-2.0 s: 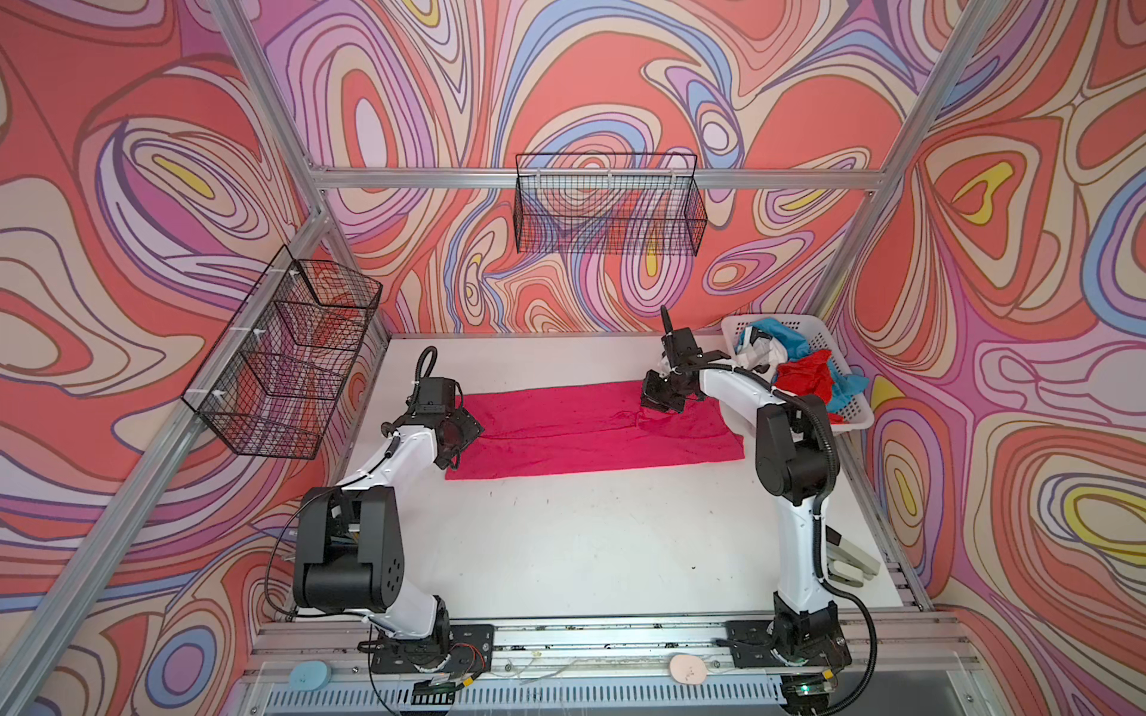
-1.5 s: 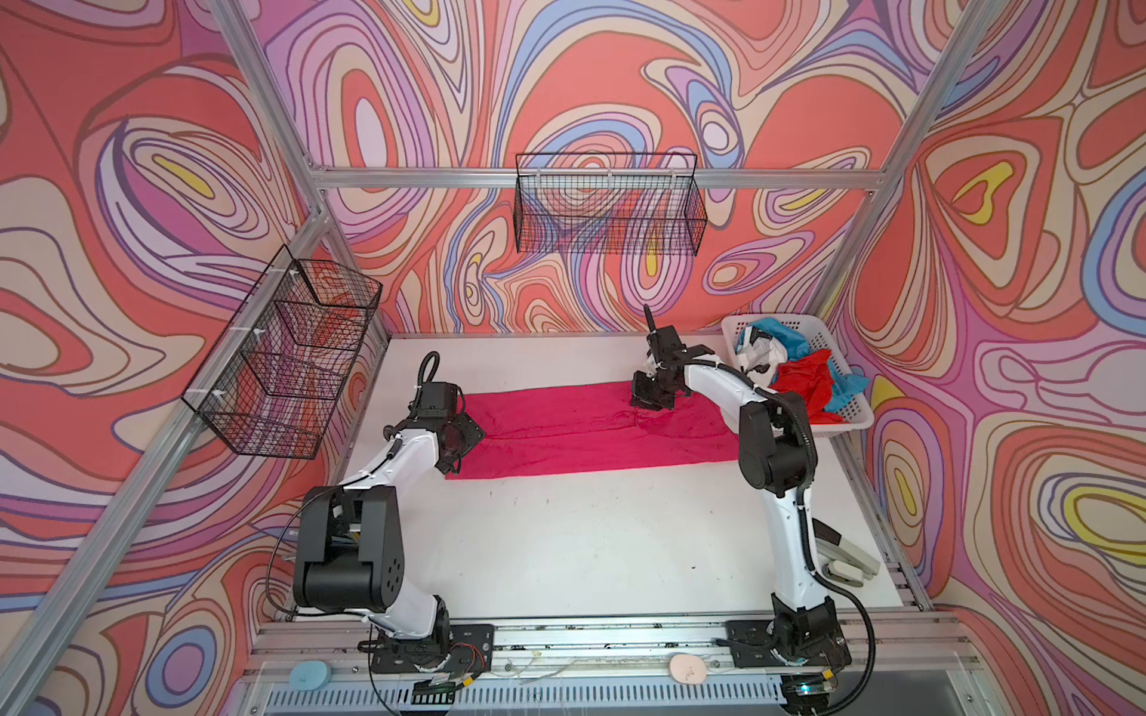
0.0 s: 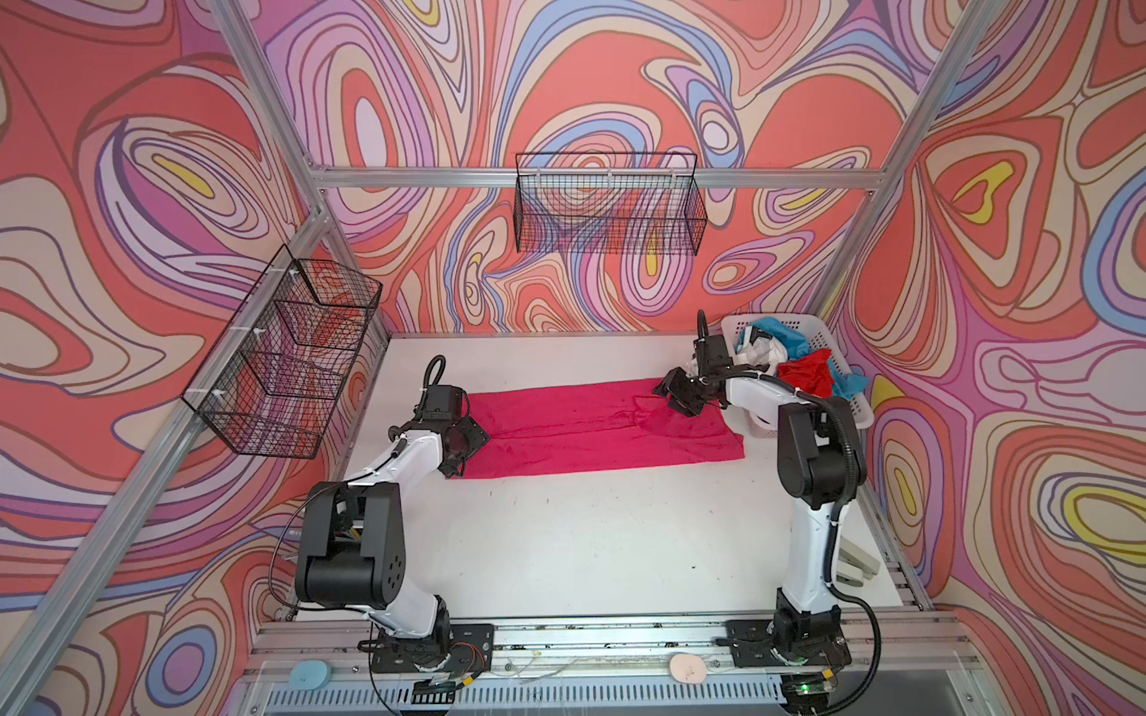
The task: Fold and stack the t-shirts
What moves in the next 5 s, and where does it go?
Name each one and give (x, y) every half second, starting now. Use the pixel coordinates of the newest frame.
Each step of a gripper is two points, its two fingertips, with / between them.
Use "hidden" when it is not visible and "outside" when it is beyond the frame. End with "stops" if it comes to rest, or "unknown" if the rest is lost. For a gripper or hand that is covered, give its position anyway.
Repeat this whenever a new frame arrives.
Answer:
magenta t-shirt: (593, 430) (593, 430) (593, 430) (593, 428) (593, 446) (594, 458) (600, 470) (607, 480) stops
robot's left gripper: (458, 460)/(480, 438) (458, 460)/(480, 438) (482, 411)/(506, 394) (494, 421)/(517, 407) (513, 483)/(537, 468) (538, 466)/(564, 452) (543, 489)/(567, 479) (575, 520)/(602, 511) (583, 520)/(611, 511) (567, 522)/(595, 515) (558, 524)/(587, 517)
robot's right gripper: (652, 390)/(667, 403) (644, 378)/(661, 390) (665, 411)/(685, 421) (673, 407)/(693, 414) (660, 377)/(679, 382) (663, 388)/(684, 394) (653, 390)/(673, 395) (613, 378)/(631, 380) (613, 373)/(633, 375) (628, 409)/(647, 412) (625, 403)/(645, 406)

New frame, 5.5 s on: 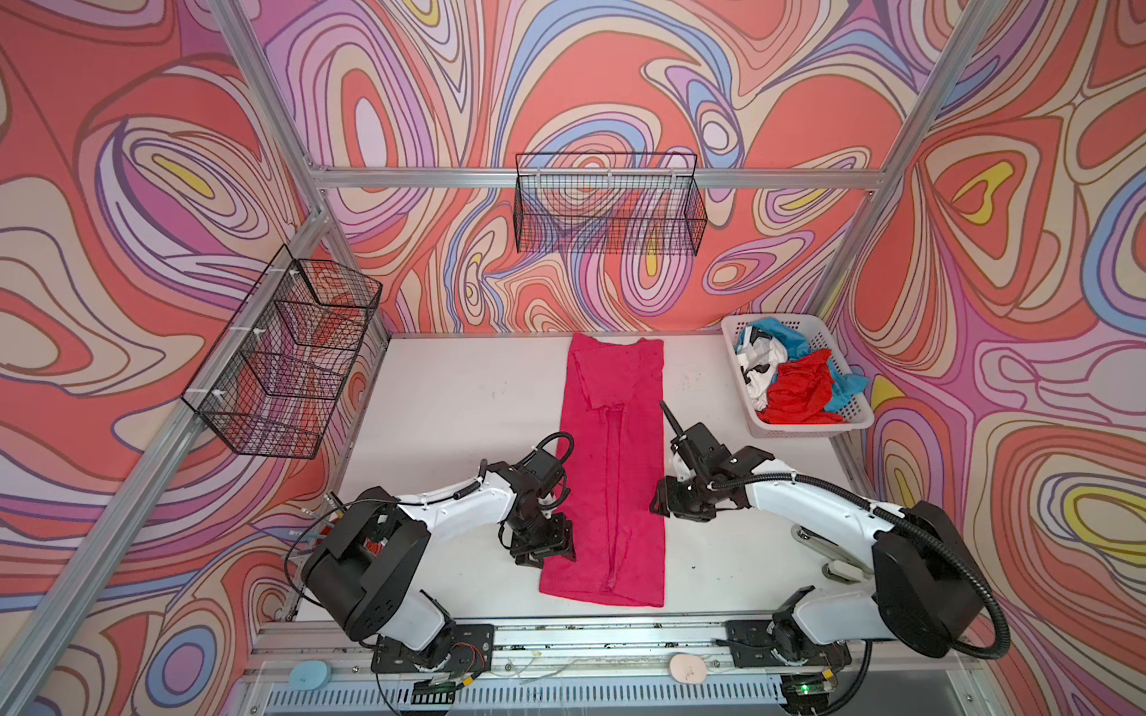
magenta t-shirt: (611, 474) (611, 474) (611, 474) (612, 474) (614, 474) (614, 447) (614, 421) stops
robot's left gripper: (546, 566)/(574, 560) (548, 579)/(573, 572) (544, 584)/(568, 578) (552, 589)/(565, 586) (565, 574)/(565, 574) (576, 518)/(577, 518) (582, 426)/(583, 426) (581, 430)/(581, 430) (577, 423)/(577, 423) (560, 416)/(581, 407) (592, 452)/(610, 444)
robot's right gripper: (651, 510)/(675, 514) (653, 592)/(677, 596) (660, 595)/(665, 596) (667, 594)/(668, 594) (661, 578)/(662, 578) (663, 514)/(664, 515) (663, 433)/(664, 434) (659, 417)/(660, 418) (657, 416)/(658, 417) (654, 409)/(669, 415) (636, 450)/(649, 456)

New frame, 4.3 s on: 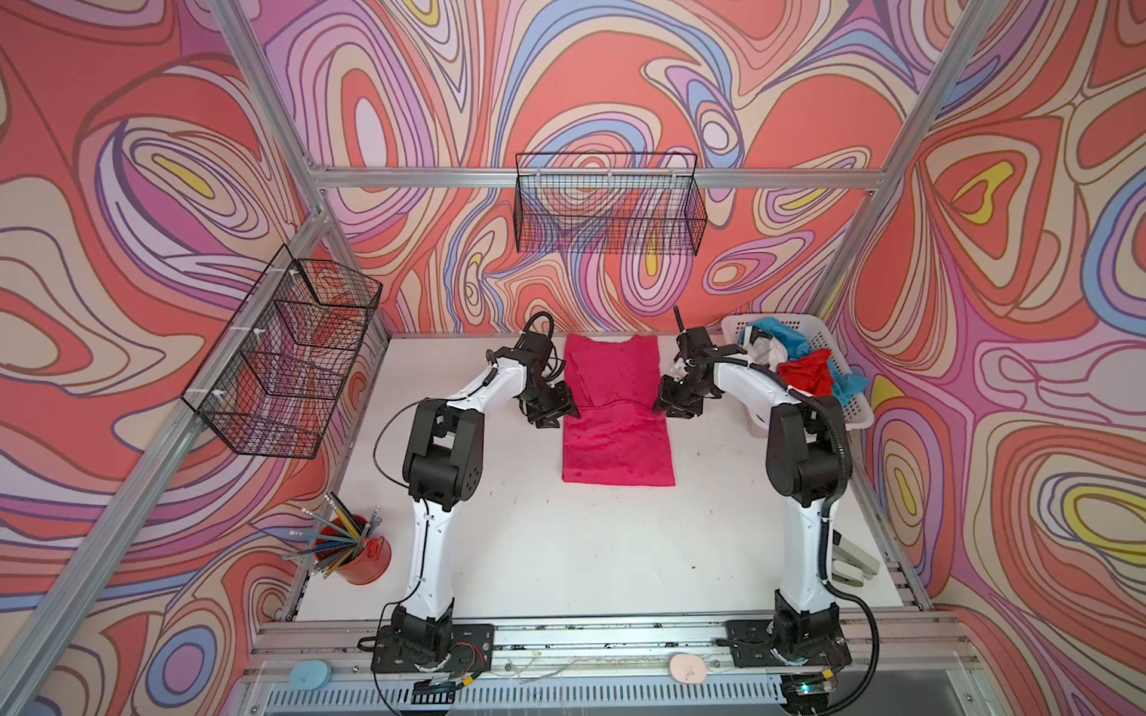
magenta t-shirt: (616, 413) (616, 413) (616, 414) (616, 415) (616, 416) (616, 417) (617, 429) (619, 446) stops
robot's left gripper: (562, 424)/(580, 415) (586, 431)/(606, 423) (590, 468)/(608, 460) (572, 481)/(590, 476) (586, 472)/(603, 467) (580, 485)/(596, 479) (583, 498)/(597, 492) (576, 530)/(592, 524) (563, 528)/(586, 522) (552, 534)/(574, 527) (556, 529)/(572, 524)
robot's right gripper: (653, 409)/(666, 414) (640, 424)/(654, 430) (635, 460)/(648, 466) (640, 469)/(652, 474) (629, 464)/(640, 469) (637, 475)/(648, 481) (651, 488)/(662, 493) (664, 519)/(676, 525) (681, 527)/(696, 533) (671, 519)/(687, 526) (668, 521)/(682, 528)

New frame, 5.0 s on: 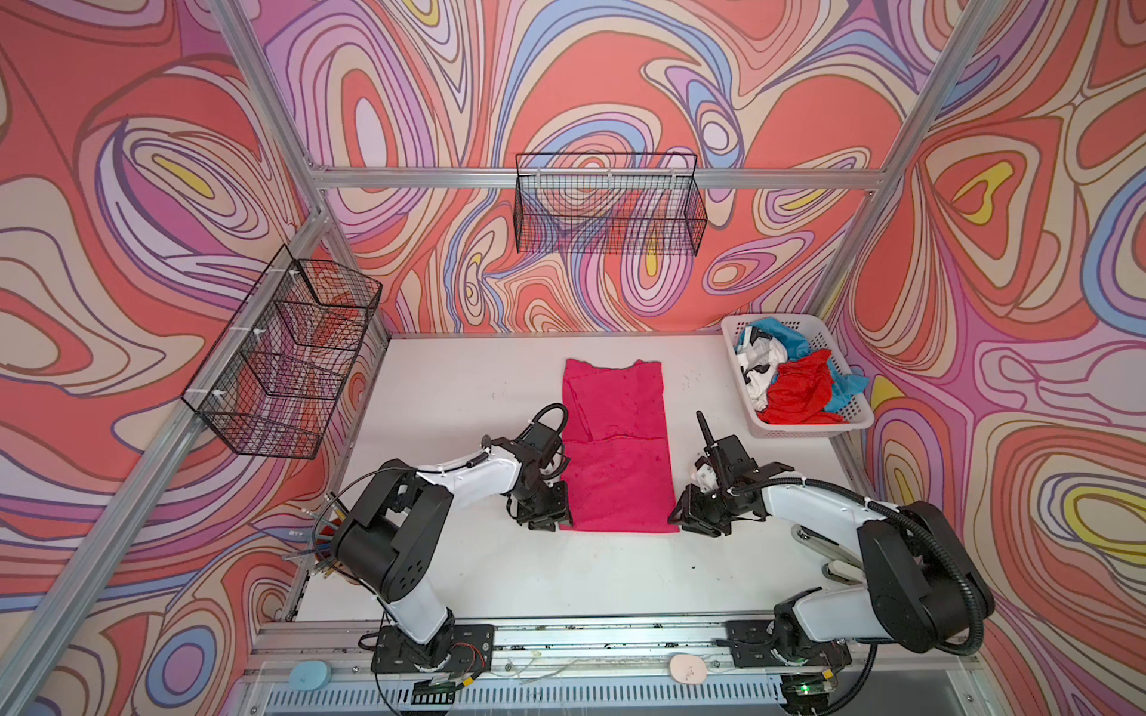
magenta t-shirt: (620, 449) (620, 449) (620, 449) (620, 448) (621, 441) (623, 446) (626, 457) (625, 446) (623, 432) (621, 426) (620, 422)
robot's left gripper: (556, 529)/(572, 524) (561, 529)/(573, 526) (562, 529)/(571, 527) (567, 527)/(568, 527) (580, 495)/(581, 495) (575, 508)/(575, 507) (574, 528)/(574, 528) (588, 451)/(589, 451) (590, 399)/(590, 399) (583, 400)/(583, 399) (552, 395)/(570, 387)
robot's right gripper: (668, 521)/(682, 528) (668, 527)/(680, 532) (671, 529)/(677, 532) (674, 530)/(675, 531) (672, 490)/(673, 491) (680, 501)/(681, 501) (690, 529)/(691, 530) (671, 437)/(671, 438) (665, 393)/(665, 393) (660, 386)/(660, 387) (652, 378)/(666, 387)

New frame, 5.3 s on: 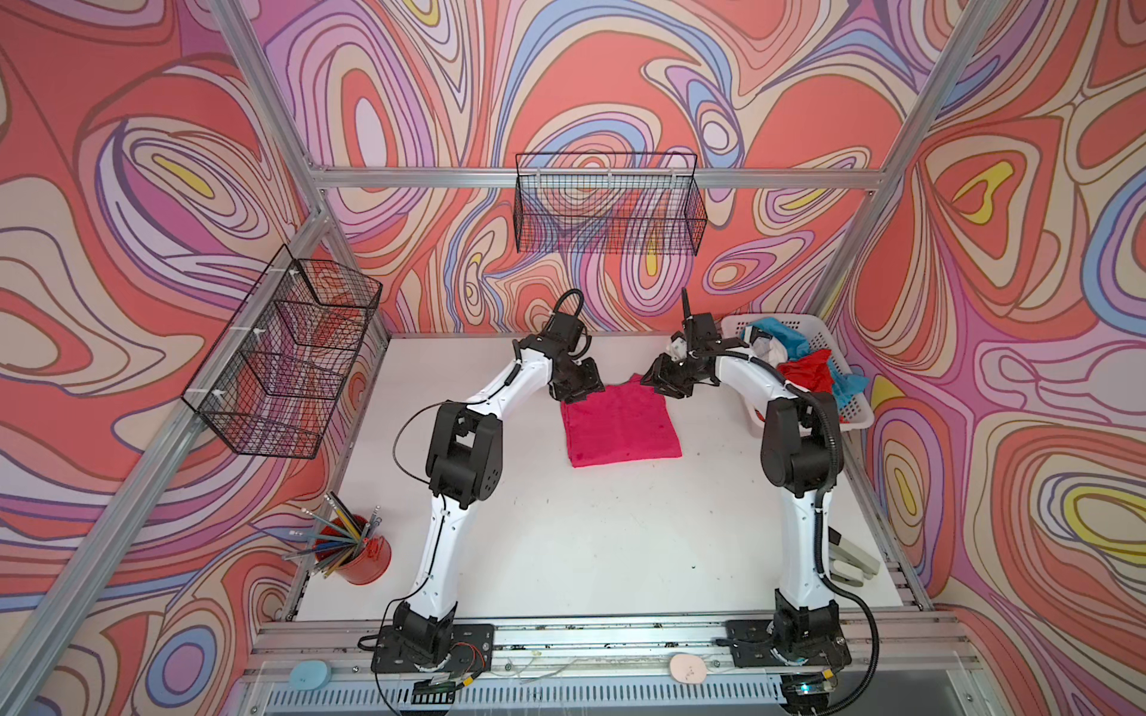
magenta t-shirt: (620, 422) (620, 422) (618, 422) (618, 422) (616, 423) (604, 426) (526, 438) (461, 444) (434, 446) stops
robot's left gripper: (588, 396)/(605, 389) (577, 407)/(590, 400) (572, 408)/(588, 401) (559, 412)/(581, 403) (565, 432)/(578, 427) (565, 432)/(565, 432) (474, 445)/(475, 445) (407, 444)/(408, 444) (377, 448)/(391, 449) (444, 426)/(476, 426) (465, 438)/(508, 439)
robot's right gripper: (640, 382)/(653, 390) (636, 387)/(648, 392) (638, 390)/(651, 395) (648, 379)/(664, 386) (656, 397)/(673, 404) (657, 394)/(674, 401) (658, 399)/(675, 405) (658, 405)/(675, 411) (658, 405)/(675, 411) (660, 409)/(684, 414) (685, 411)/(723, 412)

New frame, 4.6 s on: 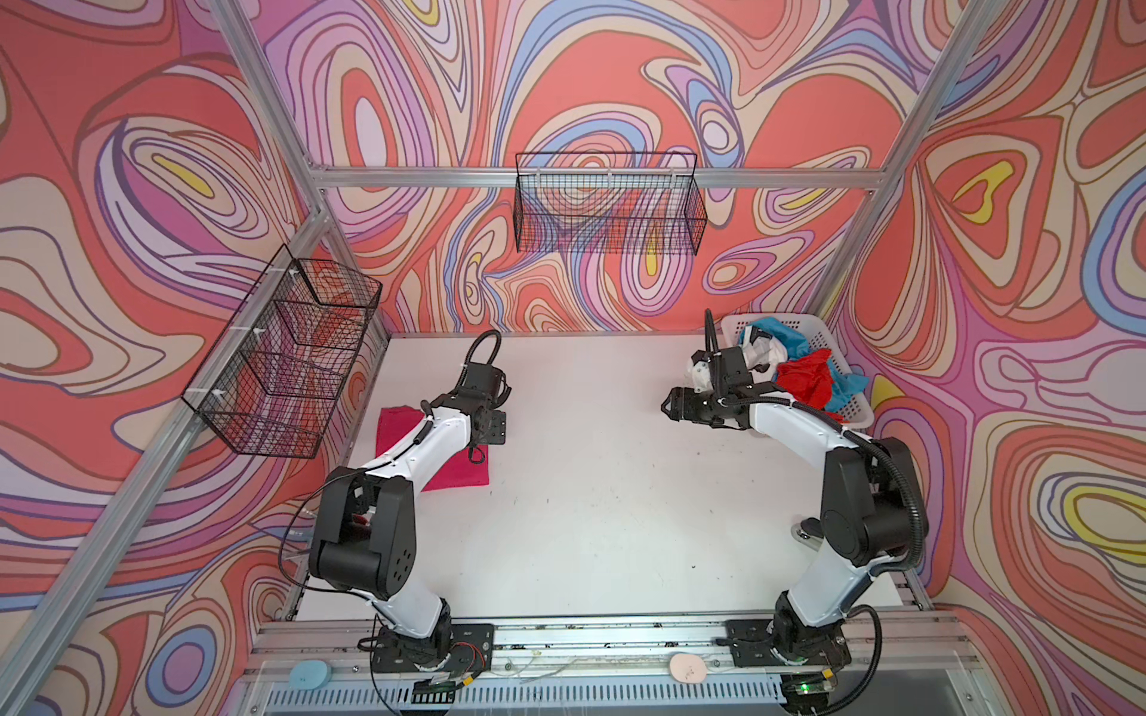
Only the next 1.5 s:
robot's left gripper: (458, 430)/(494, 431) (457, 437)/(501, 437) (438, 445)/(482, 443) (433, 441)/(476, 437)
robot's right gripper: (662, 408)/(689, 412) (691, 411)/(730, 412) (711, 412)/(753, 415) (716, 420)/(758, 423)

